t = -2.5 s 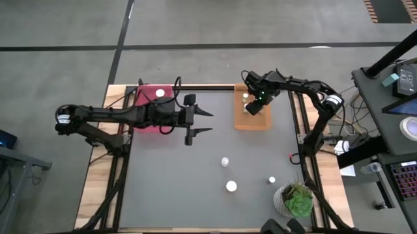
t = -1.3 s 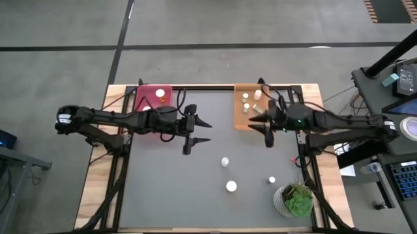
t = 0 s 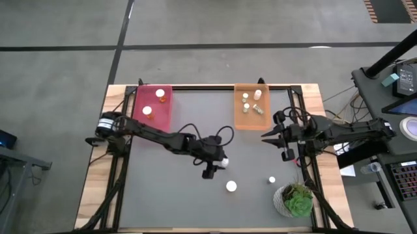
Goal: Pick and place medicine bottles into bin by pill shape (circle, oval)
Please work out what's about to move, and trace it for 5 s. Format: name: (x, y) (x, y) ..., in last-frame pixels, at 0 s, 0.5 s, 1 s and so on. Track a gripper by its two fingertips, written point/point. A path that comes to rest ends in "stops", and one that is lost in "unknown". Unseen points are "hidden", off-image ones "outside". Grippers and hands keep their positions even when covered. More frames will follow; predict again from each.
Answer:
white medicine bottle: (225, 162) (225, 162) (225, 162) (225, 162) (225, 162) (226, 159) (233, 149) (233, 144) (218, 148) (200, 153) (198, 158)
robot's left gripper: (227, 159)/(225, 169) (227, 158)/(226, 167) (227, 155)/(226, 165) (228, 156)/(227, 167) (228, 157)/(227, 166) (228, 157)/(227, 163) (235, 144)/(234, 151) (230, 139)/(228, 147) (202, 134)/(197, 142) (194, 145)/(189, 153) (179, 171)/(174, 176)

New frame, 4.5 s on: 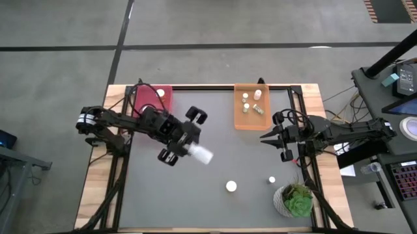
white medicine bottle: (200, 153) (198, 158) (208, 151) (214, 110) hidden hidden hidden hidden hidden hidden hidden
robot's left gripper: (194, 145)/(189, 153) (179, 171)/(174, 176) (205, 143)/(199, 150) (206, 99)/(208, 103) (167, 85)/(172, 88) (158, 90)/(163, 92) (159, 99)/(163, 100) (158, 101)/(163, 102) (159, 104)/(163, 105) stops

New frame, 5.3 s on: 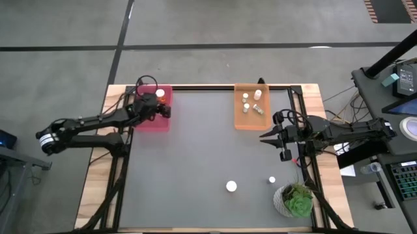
robot's left gripper: (159, 101)/(166, 103) (180, 105)/(184, 111) (187, 113)/(189, 121) (187, 113)/(189, 122) (187, 114)/(189, 122) (187, 115)/(189, 123) stops
robot's right gripper: (260, 140)/(259, 137) (259, 138)/(259, 135) (249, 146)/(249, 143) (257, 161)/(258, 159) (268, 176)/(269, 174) (269, 180)/(275, 174) (268, 183)/(274, 177) (269, 184)/(275, 177) (270, 183)/(273, 180) (257, 166)/(260, 163) (223, 134)/(225, 130)

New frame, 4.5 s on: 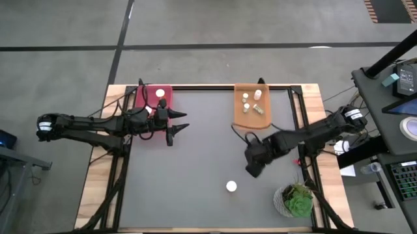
small clear bottle with white cap: hidden hidden hidden (192, 129) (191, 129) (186, 121) hidden hidden hidden hidden hidden
robot's left gripper: (187, 115)/(189, 123) (186, 118)/(188, 126) (190, 124)/(192, 132) (193, 124)/(195, 132) (194, 126)/(194, 129) (192, 123)/(193, 127) (167, 102)/(170, 104) (148, 93)/(151, 95) (146, 97)/(149, 98) (145, 96)/(150, 99) (148, 89)/(153, 93)
robot's right gripper: (257, 166)/(260, 163) (223, 134)/(225, 130) (197, 127)/(198, 122) (194, 130)/(195, 125) (193, 129)/(194, 124) (198, 123)/(199, 114) (223, 114)/(226, 105) (236, 121)/(240, 112) (243, 122)/(247, 114) (243, 122)/(247, 114) (241, 131)/(244, 122)

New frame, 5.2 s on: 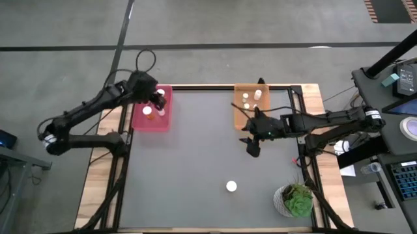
amber bottle with white cap: (231, 187) (231, 187) (231, 187) (231, 187) (231, 187) (231, 187) (231, 181) (221, 157) (201, 140) (186, 140) (184, 140)
robot's left gripper: (157, 90)/(162, 94) (183, 107)/(185, 113) (194, 126)/(195, 134) (203, 139)/(203, 148) (206, 139)/(206, 147) (206, 138)/(205, 147) (206, 138)/(205, 147) (202, 141)/(201, 150) (190, 135)/(190, 143) stops
robot's right gripper: (239, 139)/(242, 130) (244, 168)/(243, 158) (249, 181)/(247, 171) (249, 181)/(247, 170) (239, 191)/(237, 178) (231, 195)/(227, 185) (231, 194)/(227, 187) (219, 160)/(218, 152) (199, 145)/(199, 138) (185, 144)/(185, 137) (181, 144)/(182, 137)

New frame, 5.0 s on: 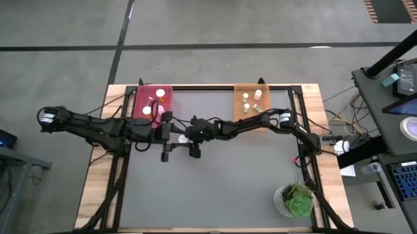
amber bottle with white cap: (184, 140) (184, 140) (185, 141) (187, 141) (188, 142) (188, 142) (188, 142) (188, 141) (188, 138) (177, 116) (165, 98)
robot's left gripper: (189, 134)/(189, 143) (189, 134)/(189, 143) (189, 134)/(189, 143) (188, 135)/(188, 143) (186, 137)/(186, 145) (188, 136)/(189, 145) (189, 134)/(190, 146) (190, 136)/(191, 145) (189, 135)/(189, 143) (178, 112)/(180, 120) (162, 92)/(166, 99)
robot's right gripper: (181, 144)/(182, 137) (181, 144)/(182, 136) (184, 143)/(184, 135) (186, 146)/(187, 135) (208, 143)/(209, 132) (228, 139)/(229, 128) (232, 139)/(233, 127) stops

